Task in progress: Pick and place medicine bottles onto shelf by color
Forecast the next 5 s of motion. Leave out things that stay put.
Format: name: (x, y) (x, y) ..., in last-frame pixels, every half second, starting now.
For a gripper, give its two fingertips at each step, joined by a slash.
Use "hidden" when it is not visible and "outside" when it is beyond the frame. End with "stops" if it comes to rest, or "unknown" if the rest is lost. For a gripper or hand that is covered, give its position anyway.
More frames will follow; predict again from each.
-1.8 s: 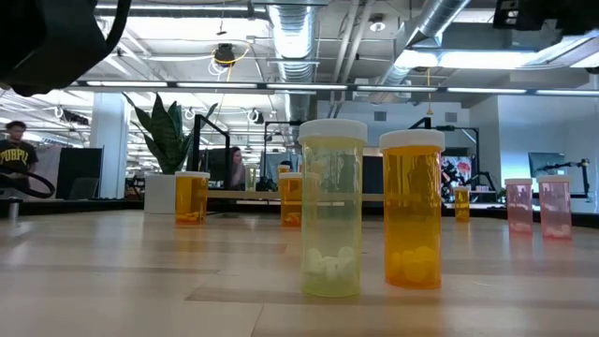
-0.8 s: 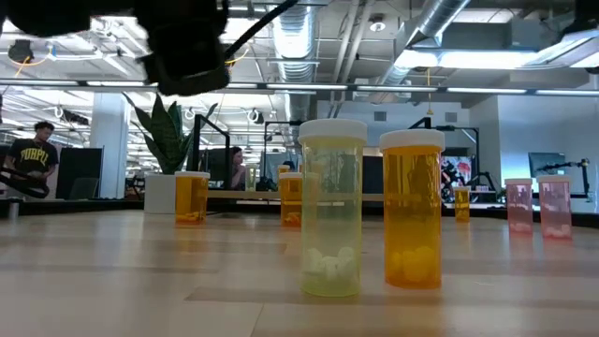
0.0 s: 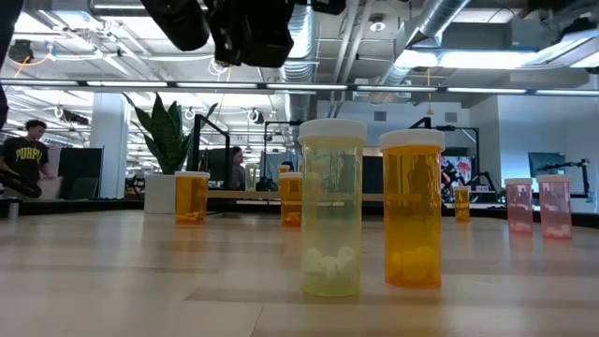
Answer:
robot's right gripper: outside outside outside/(348, 10) outside/(339, 4) outside/(326, 11) outside/(324, 7) (320, 1)/(325, 11) stops

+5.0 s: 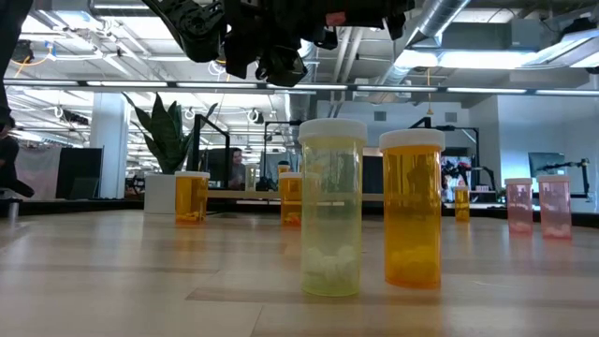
pink pill bottle with white cap: (333, 4) (333, 5) (333, 7) (332, 7) (332, 8) (332, 10) (332, 11) (331, 11) (331, 11) (332, 12) (376, 0)
robot's left gripper: outside outside outside/(348, 1) outside outside/(338, 3) (329, 4)/(339, 5) (330, 5)/(339, 7) (330, 6)/(340, 8) (328, 4)/(341, 9) (321, 4)/(347, 10) (310, 18)/(334, 17)
robot's right gripper: (320, 3)/(325, 13) (320, 4)/(325, 14) (321, 7)/(326, 17) (320, 6)/(325, 16) (320, 5)/(325, 16) (320, 6)/(325, 16) (321, 7)/(326, 17) (320, 10)/(325, 20) (320, 10)/(325, 19) (323, 10)/(328, 19) outside

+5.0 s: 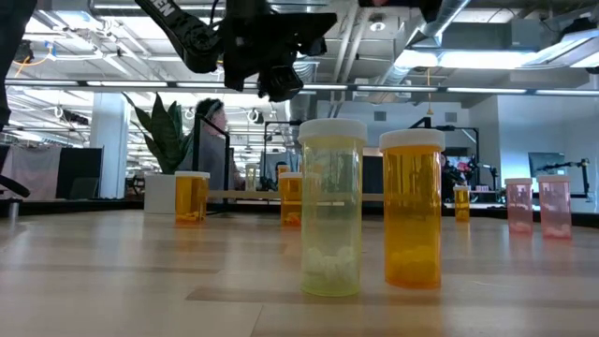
pink pill bottle with white cap: (376, 0) hidden hidden hidden hidden hidden (371, 1) (365, 5) (362, 22) (321, 77) (323, 84)
robot's left gripper: (310, 18)/(334, 17) (302, 29)/outside (347, 122)/(359, 94) (330, 140)/(343, 118) (345, 106)/(356, 82) (249, 50)/(267, 32) outside (147, 58)/(162, 29) (192, 28)/(200, 9) outside outside
robot's right gripper: outside outside outside outside outside outside/(388, 1) (356, 1)/(359, 13) (354, 2)/(358, 14) (353, 36)/(359, 45) (308, 86)/(319, 92) (309, 93)/(321, 97)

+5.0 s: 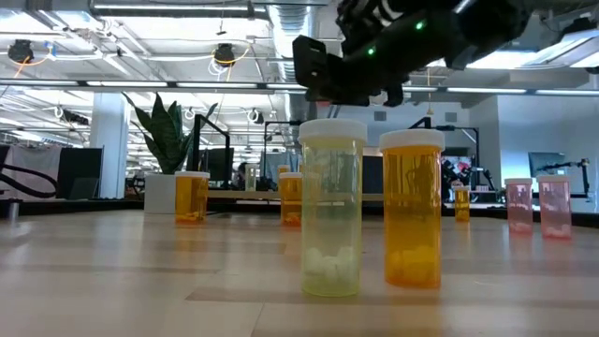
pink pill bottle with white cap: (323, 84) (300, 59) (278, 33) (276, 18) (290, 10) (303, 3) (285, 1) hidden hidden hidden hidden
robot's left gripper: outside outside outside outside (173, 34)/(183, 5) outside (179, 9)/outside outside outside outside outside
robot's right gripper: (309, 93)/(321, 97) (276, 85)/(285, 97) (257, 15)/(264, 35) (257, 24)/(264, 42) (257, 29)/(264, 46) (288, 21)/(294, 37) outside outside outside stops

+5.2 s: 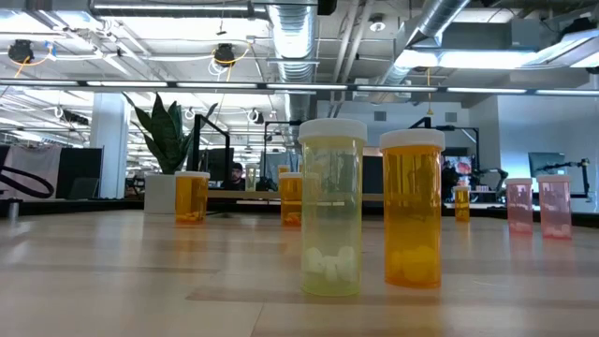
pink pill bottle with white cap: hidden hidden hidden hidden hidden (317, 27) (358, 91) (345, 127) (335, 161) (333, 167) (331, 173)
robot's left gripper: outside outside outside outside outside (332, 20)/(336, 11) (359, 83)/(367, 79) (341, 116)/(348, 113) (346, 152)/(354, 151) (340, 169)/(348, 169) (338, 171)/(346, 170)
robot's right gripper: outside outside outside outside outside outside outside/(384, 5) outside outside outside (383, 14)/(395, 24)

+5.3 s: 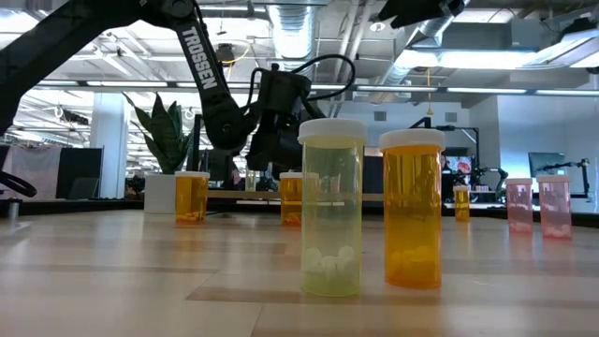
robot's left gripper: (338, 171)/(346, 170) (342, 176)/(353, 176) (337, 174)/(356, 176) (341, 150)/(362, 153) (306, 101)/(327, 110) (270, 103)/(286, 94) (250, 119)/(269, 112) (245, 126)/(266, 119) stops
robot's right gripper: (382, 17)/(395, 25) (382, 17)/(395, 25) (390, 11)/(402, 20) (416, 36)/(429, 42) (412, 70)/(426, 72) (368, 109)/(379, 115) (350, 143)/(356, 142) (347, 145)/(349, 143) (339, 168)/(342, 164) (338, 160)/(341, 157) (333, 164)/(332, 158)

